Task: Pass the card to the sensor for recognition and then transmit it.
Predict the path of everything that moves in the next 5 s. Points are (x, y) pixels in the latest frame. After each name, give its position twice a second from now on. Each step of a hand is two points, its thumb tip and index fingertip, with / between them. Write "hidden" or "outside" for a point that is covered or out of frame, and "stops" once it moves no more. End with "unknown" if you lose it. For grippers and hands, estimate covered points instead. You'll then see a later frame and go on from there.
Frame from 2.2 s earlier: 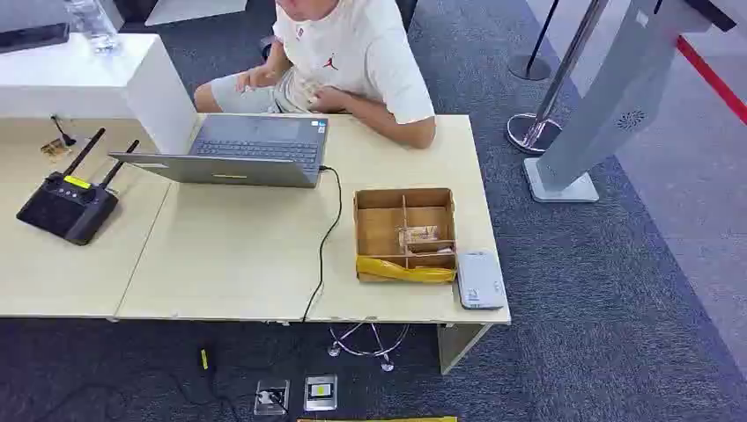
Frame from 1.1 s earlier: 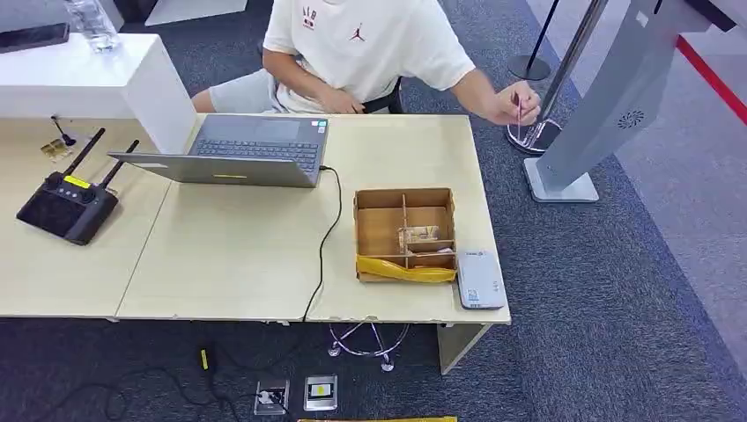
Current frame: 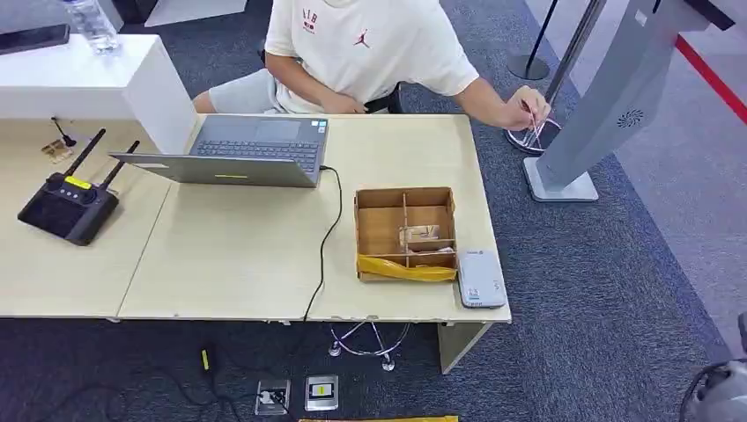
gold patterned card: (532, 125) (539, 104) (494, 78) (473, 79) (488, 93) (434, 168) (428, 198) (424, 213) (424, 198) (429, 184) (433, 185)
translucent brown patterned card: (432, 251) (432, 251) (416, 246) (416, 246) (432, 251) (432, 251) hidden hidden hidden hidden hidden
gray card reader: (481, 280) (481, 280) (467, 271) (466, 271) (481, 280) stops
robot hand: outside outside outside outside (504, 185)/(536, 99) (435, 211)/(428, 134) (429, 224)/(414, 146) (423, 225)/(407, 159) (424, 202)/(417, 170) (432, 183)/(430, 171) (439, 185)/(437, 171)
human hand on the right: (529, 118)/(538, 114) (527, 96)/(538, 90) (479, 73)/(489, 63) (457, 74)/(465, 64) (470, 90)/(479, 82) (426, 154)/(414, 159) (425, 184)/(413, 189) (423, 202)/(411, 207) (423, 193)/(412, 201) (387, 130)/(389, 144) (370, 122)/(362, 128)
human hand on the left: (363, 106)/(356, 114) (366, 107)/(359, 113) (341, 106)/(333, 113) (339, 105)/(332, 113) (366, 106)/(360, 113) stops

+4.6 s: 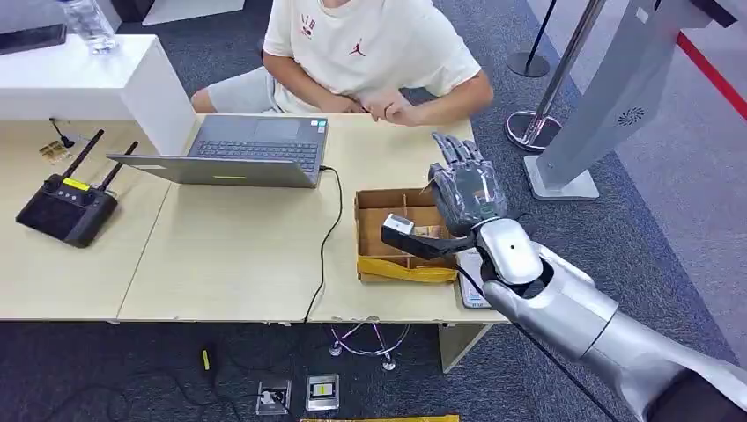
gold patterned card: (430, 184) (434, 185) (486, 217) (491, 252) (483, 263) (470, 270) (463, 276) (471, 293) (478, 304) (480, 304) (489, 284)
gray card reader: (481, 280) (481, 280) (481, 280) (481, 280) (481, 280) (481, 280) (482, 280) (497, 279) (508, 279) stops
robot hand: (433, 183)/(432, 170) (440, 185)/(438, 171) (491, 220)/(493, 205) (495, 253)/(498, 240) (487, 265)/(489, 250) (473, 274)/(474, 259) (465, 280)/(468, 265) (474, 294)/(474, 279) (482, 304)/(479, 289) (485, 303)/(481, 288) (496, 282)/(492, 267)
human hand on the right: (368, 105)/(375, 120) (370, 126)/(358, 131) (370, 128)/(358, 133) (370, 130)/(358, 136) (370, 131)/(358, 136) (370, 131)/(358, 137) (370, 131)/(358, 138) (405, 128)/(407, 143) (478, 208)/(497, 231) (511, 262)/(536, 286) (508, 259)/(533, 283)

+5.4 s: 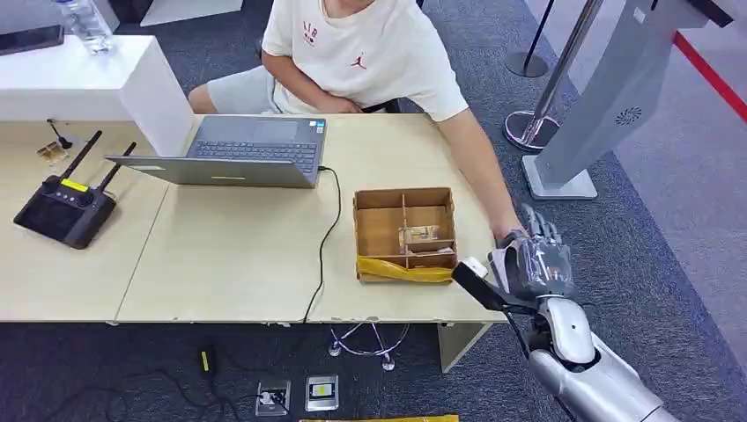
gold patterned card: (500, 259) (521, 217) (531, 192) (493, 174) (454, 155) (439, 157) (437, 159) (419, 156) (397, 155) stops
gray card reader: (509, 277) (483, 280) stops
robot hand: (509, 256)/(505, 239) (525, 220)/(529, 204) (538, 197)/(538, 177) (501, 177)/(499, 158) (464, 157)/(460, 139) (449, 157)/(445, 141) (448, 173)/(443, 136) (454, 182)/(453, 122) (471, 196)/(480, 122) (523, 250)/(534, 169) (542, 299)/(541, 217)
human hand on the right: (505, 256)/(530, 280) (484, 255)/(504, 267) (522, 173)/(528, 206) (493, 158)/(500, 187) (464, 144)/(473, 168) (454, 145)/(464, 166) (456, 151)/(464, 172) (444, 159)/(447, 179) (425, 170)/(424, 187) stops

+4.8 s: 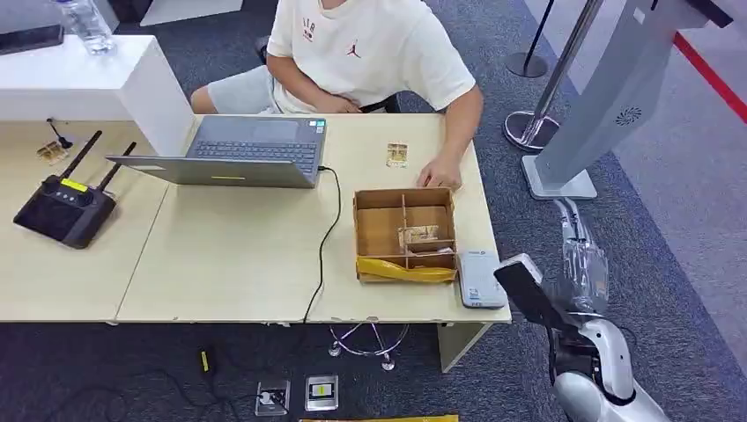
robot hand: (549, 286)/(556, 200) (515, 297)/(515, 220) (474, 280)/(478, 208) (455, 268)/(457, 196) (434, 269)/(433, 199) (418, 283)/(414, 216) (413, 288)/(407, 224) (427, 279)/(429, 214) (434, 277)/(439, 212) (433, 276)/(435, 215) (431, 272)/(431, 220)

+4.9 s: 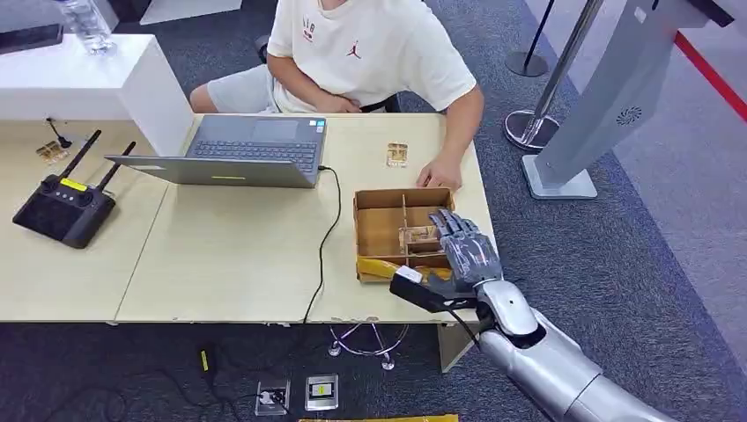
translucent brown patterned card: (432, 251) (432, 251) (431, 249) (431, 246) (431, 240) (455, 177) (474, 135) (462, 117) (469, 133) (448, 131) (438, 211)
robot hand: (430, 276)/(431, 215) (435, 256)/(433, 241) (435, 253)/(433, 239) (435, 248)/(433, 234) (435, 239)/(432, 226) (459, 180)/(454, 167) (477, 140)/(473, 125) (470, 118)/(466, 103) (472, 140)/(475, 124) (489, 143)/(525, 70) (606, 174)/(682, 156)
human hand on the right: (423, 175)/(419, 187) (423, 175)/(419, 187) (423, 175)/(419, 187) (423, 175)/(419, 187) (423, 175)/(420, 187) (420, 159)/(425, 171) (419, 133)/(434, 160) (430, 124)/(447, 146) (451, 134)/(453, 152) (459, 121)/(449, 141) (445, 204)/(446, 228)

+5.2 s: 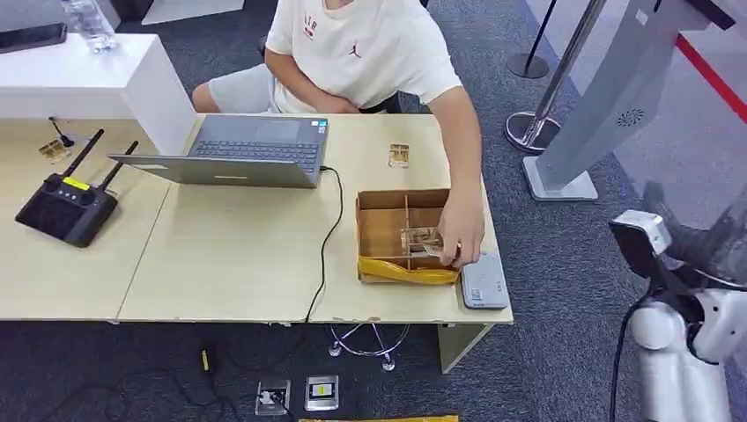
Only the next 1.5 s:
human hand on the right: (440, 237)/(445, 262) (436, 233)/(437, 262) (435, 203)/(443, 231) (366, 152)/(372, 169)
human hand on the left: (358, 108)/(351, 114) (352, 108)/(345, 114) (349, 105)/(341, 112) (337, 96)/(330, 106)

